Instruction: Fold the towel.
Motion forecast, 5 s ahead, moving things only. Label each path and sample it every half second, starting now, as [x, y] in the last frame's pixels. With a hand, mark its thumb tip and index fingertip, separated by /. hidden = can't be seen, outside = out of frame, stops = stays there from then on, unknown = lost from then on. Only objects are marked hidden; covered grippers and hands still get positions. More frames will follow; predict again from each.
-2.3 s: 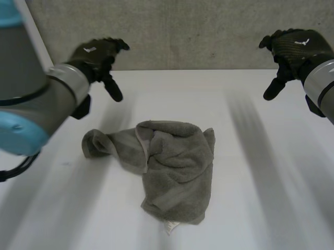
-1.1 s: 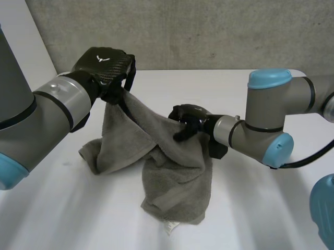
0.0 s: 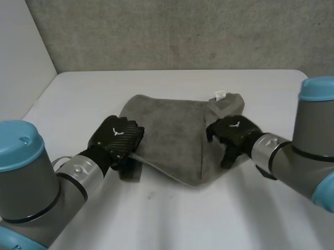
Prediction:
gray towel: [180, 136] [174, 137] [162, 130] [164, 118] [190, 154] [175, 23] [192, 120] [220, 116] [233, 114] [193, 121] [177, 71]
left robot hand: [128, 158]/[137, 148] [124, 106]/[135, 95] [123, 90]/[133, 78] [106, 85]/[115, 73] [114, 159]/[122, 150] outside [107, 160]/[119, 144] [134, 155]/[151, 113] [156, 147]/[166, 121] [90, 88]/[99, 73] outside
right robot hand: [224, 167]/[209, 140] [225, 175]/[210, 135] [183, 191]/[174, 143] [228, 119]/[222, 104] [266, 137]/[249, 124] outside [245, 155]/[231, 142] [251, 97]/[237, 81] [274, 69]/[253, 51] [278, 96]/[264, 80] outside

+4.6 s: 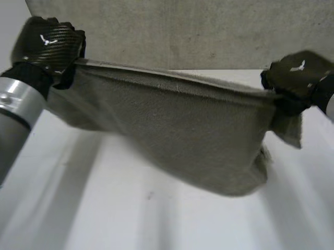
gray towel: [183, 123] [176, 58] [170, 57] [169, 116] [174, 136] [176, 162] [176, 148] [176, 148] [199, 151] [212, 153] [183, 155]
left robot hand: [72, 74]/[81, 60] outside outside [96, 130]/[104, 118] [88, 159]/[98, 147] [88, 165]/[97, 154] [104, 129]/[112, 117] [100, 145]/[120, 102] [104, 149]/[122, 103] [107, 151]/[124, 103] [110, 150]/[127, 101]
right robot hand: [278, 103]/[266, 89] outside outside [245, 131]/[236, 120] [269, 158]/[259, 147] [282, 156]/[269, 145] [253, 122]/[243, 110] [266, 154]/[252, 116] [301, 143]/[290, 118] [296, 119]/[286, 104] [161, 169]/[148, 151]

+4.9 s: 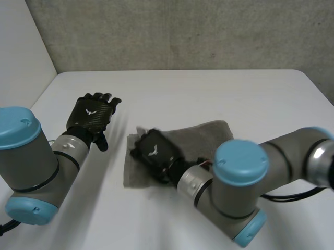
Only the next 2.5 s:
gray towel: [183, 155] [185, 155] [171, 159] [167, 162] [168, 164] [168, 165]
left robot hand: [104, 149]/[121, 101] [134, 154]/[153, 105] [112, 152]/[127, 101] [124, 144]/[138, 90] [144, 164]/[154, 113] [149, 190]/[157, 143]
right robot hand: [145, 167]/[133, 154] [224, 176]/[208, 136] [166, 181]/[152, 159] [176, 165]/[159, 130] [196, 163]/[177, 121] [194, 173]/[175, 137]

